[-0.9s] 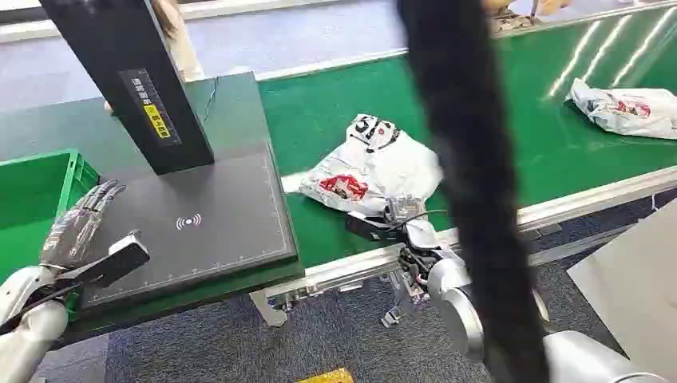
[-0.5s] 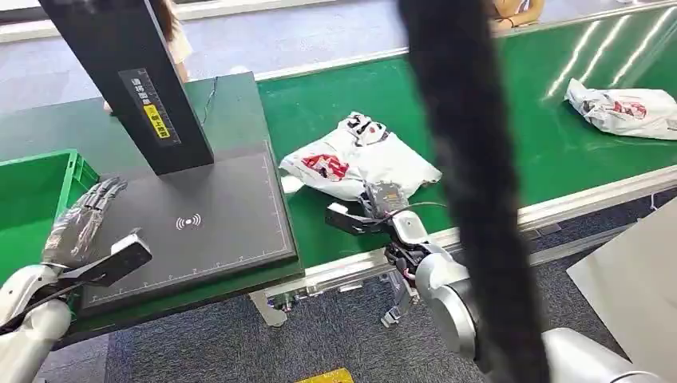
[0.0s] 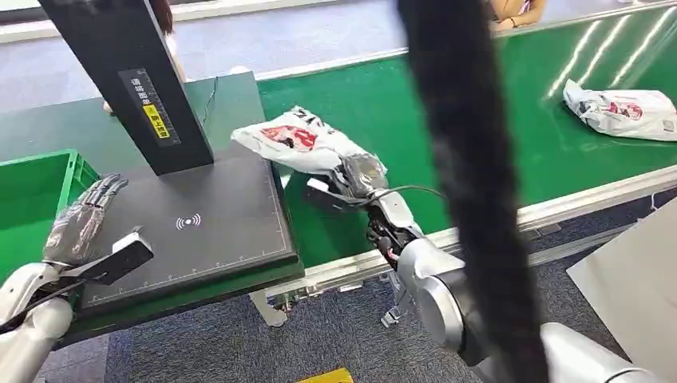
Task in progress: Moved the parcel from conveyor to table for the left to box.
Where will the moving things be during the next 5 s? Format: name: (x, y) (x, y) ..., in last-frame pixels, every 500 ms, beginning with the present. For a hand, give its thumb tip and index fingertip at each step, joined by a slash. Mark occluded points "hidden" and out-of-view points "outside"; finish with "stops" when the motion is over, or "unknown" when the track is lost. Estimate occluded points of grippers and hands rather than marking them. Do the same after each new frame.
white plastic parcel with red print: (309, 146) (272, 117) (236, 110) (227, 156) (224, 195) (199, 216) (178, 230) (179, 233) (176, 234) (167, 236) (158, 239)
white plastic parcel with red print: (623, 112) (620, 113) (617, 115) (614, 116) (610, 117) (606, 118) (602, 119) (598, 119) (594, 120) (590, 121) (587, 122)
left robot hand: (140, 227)/(127, 181) (142, 227)/(131, 180) (142, 224)/(131, 177) (146, 222)/(135, 174) (158, 216)/(147, 167) (164, 212)/(153, 162) (162, 214)/(150, 165) (170, 229)/(159, 180) (185, 245)/(175, 198) (195, 254)/(185, 215) (205, 263)/(195, 232)
right robot hand: (332, 176)/(344, 159) (322, 141)/(332, 120) (300, 130)/(310, 108) (263, 190)/(265, 172) (232, 248)/(225, 231) (212, 268)/(194, 246) (206, 271)/(187, 229) (264, 230)/(257, 181) (317, 191)/(317, 149) stops

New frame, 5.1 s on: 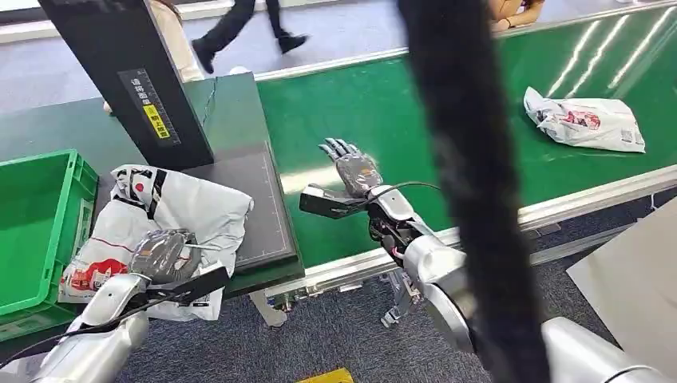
white plastic parcel with red print: (157, 239) (133, 212) (109, 184) (85, 157) (34, 150) (4, 182) (3, 224) (8, 224) (17, 233) (16, 225) (12, 212)
white plastic parcel with red print: (586, 123) (582, 124) (578, 125) (574, 126) (569, 127) (564, 128) (560, 129) (556, 130) (552, 131) (548, 132) (545, 134)
left robot hand: (207, 264)/(197, 235) (179, 228)/(166, 200) (150, 191)/(135, 164) (122, 154)/(104, 129) (63, 145)/(42, 129) (19, 151)/(2, 140) outside outside outside outside (118, 181)/(89, 130)
right robot hand: (319, 189)/(319, 146) (321, 194)/(318, 149) (322, 199)/(317, 152) (323, 203)/(316, 154) (325, 205)/(319, 155) (332, 208)/(326, 157) (335, 208)/(329, 159) (335, 209)/(327, 160) (333, 212)/(325, 163) (330, 213)/(323, 164) (327, 214)/(320, 165)

